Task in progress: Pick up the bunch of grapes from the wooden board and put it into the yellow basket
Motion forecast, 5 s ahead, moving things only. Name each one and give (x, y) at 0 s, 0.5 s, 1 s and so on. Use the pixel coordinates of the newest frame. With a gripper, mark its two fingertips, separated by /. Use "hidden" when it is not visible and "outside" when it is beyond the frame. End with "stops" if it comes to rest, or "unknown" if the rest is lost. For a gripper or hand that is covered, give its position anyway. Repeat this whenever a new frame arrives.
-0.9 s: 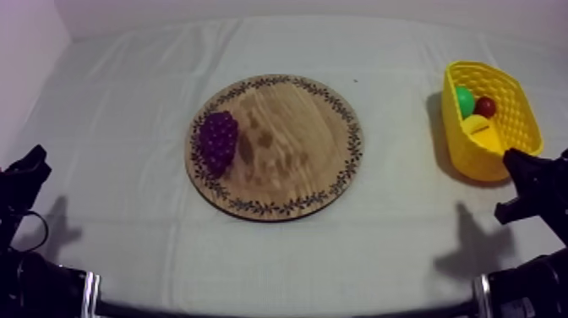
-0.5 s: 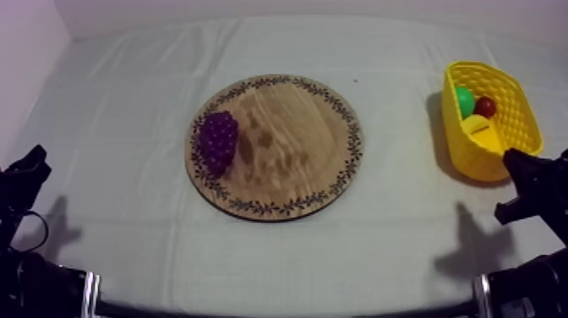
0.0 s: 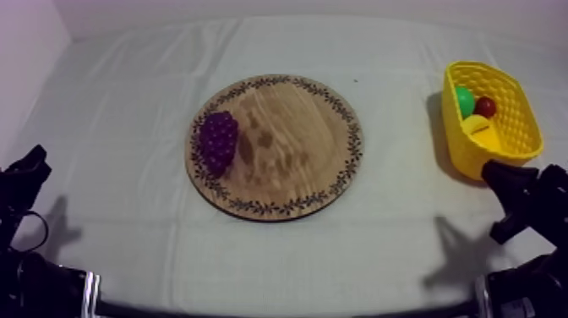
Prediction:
robot's right gripper: (491, 170)/(491, 170) (490, 140)/(490, 140) (470, 49)/(470, 49) (365, 13)/(365, 13) (264, 23)/(264, 23) (216, 17)/(227, 14) (201, 36)/(255, 16) (202, 82)/(260, 57) (200, 117)/(253, 93) (203, 140)/(251, 117) (202, 145)/(244, 127)

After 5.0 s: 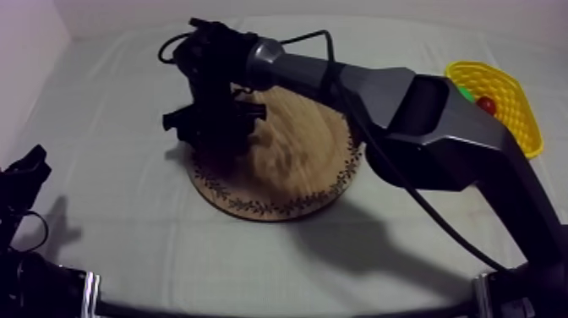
purple bunch of grapes: (218, 143) (215, 125) (225, 86) (295, 33) (417, 28) (503, 57) (504, 103) (495, 133) (491, 138) stops
robot's right gripper: (202, 145)/(244, 127) (207, 143)/(244, 126) (197, 87)/(240, 69) (265, 32)/(311, 21) (399, 27)/(438, 22) (489, 60)/(524, 57) (490, 94)/(524, 90) (479, 98)/(524, 92) (490, 71)/(524, 69) (511, 80)/(527, 79) (528, 113)/(529, 112)

